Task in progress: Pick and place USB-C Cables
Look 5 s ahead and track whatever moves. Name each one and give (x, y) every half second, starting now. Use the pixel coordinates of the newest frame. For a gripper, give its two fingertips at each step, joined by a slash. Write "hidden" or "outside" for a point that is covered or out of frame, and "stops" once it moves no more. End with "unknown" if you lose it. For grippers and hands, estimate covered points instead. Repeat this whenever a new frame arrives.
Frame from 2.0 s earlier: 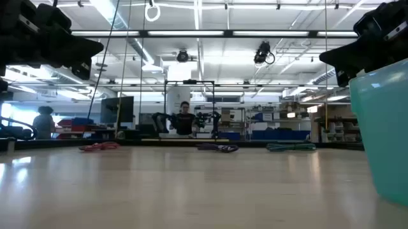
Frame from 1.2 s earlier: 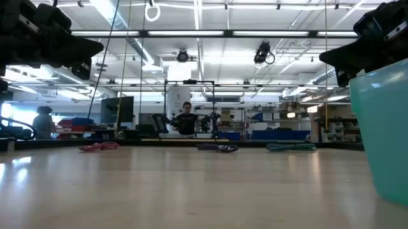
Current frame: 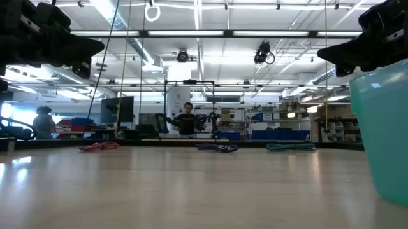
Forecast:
red coiled cable: (99, 146) (99, 146) (99, 146) (99, 146) (99, 146) (99, 146) (99, 146) (99, 146) (99, 146) (99, 146) (111, 139)
robot's left gripper: (103, 47)/(102, 46) (104, 47)/(103, 46) (104, 40)/(103, 39) (114, 37)/(109, 30) (129, 56)/(128, 50) (139, 73)/(137, 71) (154, 49)/(152, 45) (151, 59)/(150, 56) (126, 104)/(132, 104) (105, 125)/(115, 125) (98, 147)/(111, 149)
robot's right gripper: (318, 53)/(317, 53) (318, 38)/(317, 38) (323, 9)/(323, 10) (295, 11)/(295, 18) (264, 76)/(265, 75) (285, 112)/(282, 111) (283, 118)/(281, 116) (283, 117)/(281, 116) (279, 113)/(277, 111) (280, 102)/(278, 102) (287, 101)/(283, 100)

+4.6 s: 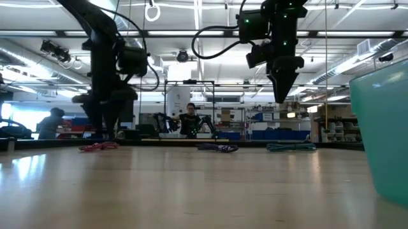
red coiled cable: (99, 146) (114, 137) (129, 127) (168, 66) (191, 6) (192, 3) (210, 6) (257, 11) hidden hidden hidden
robot's left gripper: (98, 132)/(109, 132) (99, 148)/(111, 150) (108, 147)/(109, 147) (187, 47)/(187, 46) outside outside outside outside outside (109, 28)/(88, 2) (49, 79)/(6, 56)
robot's right gripper: (281, 102)/(279, 101) (287, 100)/(283, 100) (291, 100)/(287, 100) (253, 10)/(253, 20) outside outside outside outside outside outside outside

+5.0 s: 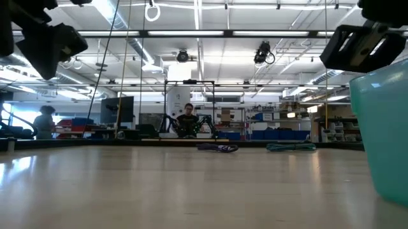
dark green coiled cable: hidden hidden hidden (70, 105) (127, 1) hidden hidden hidden hidden hidden hidden
robot's left gripper: (49, 79)/(6, 56) outside outside (41, 119)/(38, 120) outside outside outside outside (163, 15)/(163, 4) (162, 17)/(162, 6) (159, 18)/(159, 7)
robot's right gripper: outside outside outside/(349, 3) outside outside outside outside outside outside outside outside

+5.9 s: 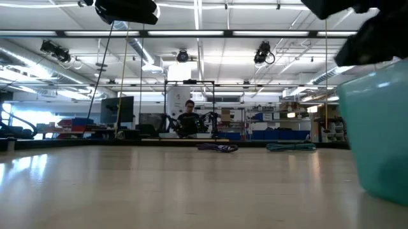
robot's left gripper: (157, 22)/(156, 11) (157, 22)/(156, 11) (155, 27)/(151, 21) (151, 33)/(145, 32) (150, 36)/(144, 34) (152, 37)/(150, 33) (150, 39)/(148, 32) (146, 38)/(144, 31) (146, 39)/(144, 31) (159, 56)/(157, 51) (172, 81)/(174, 78)
robot's right gripper: outside outside outside outside outside (368, 15)/(368, 17) outside outside outside (314, 19)/(304, 25) (265, 25)/(263, 28)

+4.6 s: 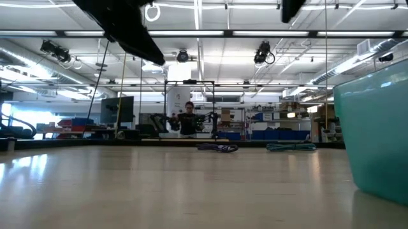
teal coiled cable: (291, 147) (291, 147) (291, 147) (292, 147) (292, 147) (293, 147) (302, 147) (305, 98) (357, 4) hidden hidden
robot's left gripper: (164, 64)/(162, 59) (172, 81)/(173, 79) (171, 82)/(172, 80) (174, 75)/(172, 71) (173, 69)/(169, 65) (173, 69)/(169, 65) (170, 72)/(165, 69) (167, 75)/(163, 72) (166, 77)/(162, 75) (169, 75)/(165, 73) (169, 75)/(165, 73)
robot's right gripper: (295, 15)/(289, 21) (263, 36)/(262, 39) (264, 103)/(263, 103) (283, 129)/(279, 129) (276, 131)/(272, 131) (276, 148)/(272, 146) (280, 147)/(279, 146) (286, 94)/(286, 94) outside outside outside

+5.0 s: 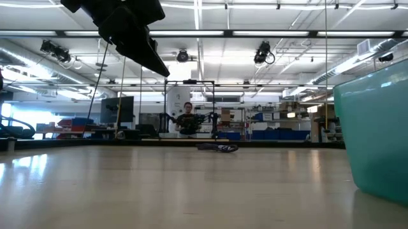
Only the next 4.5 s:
robot's left gripper: (169, 75)/(165, 73) (169, 75)/(165, 73) (169, 75)/(165, 73) (169, 75)/(165, 73) (168, 75)/(165, 73) (184, 57)/(182, 57) (206, 96)/(200, 99) (211, 122)/(202, 126) (200, 139)/(193, 142) (209, 135)/(203, 137)
robot's right gripper: outside outside outside outside outside/(406, 46) outside outside outside outside outside

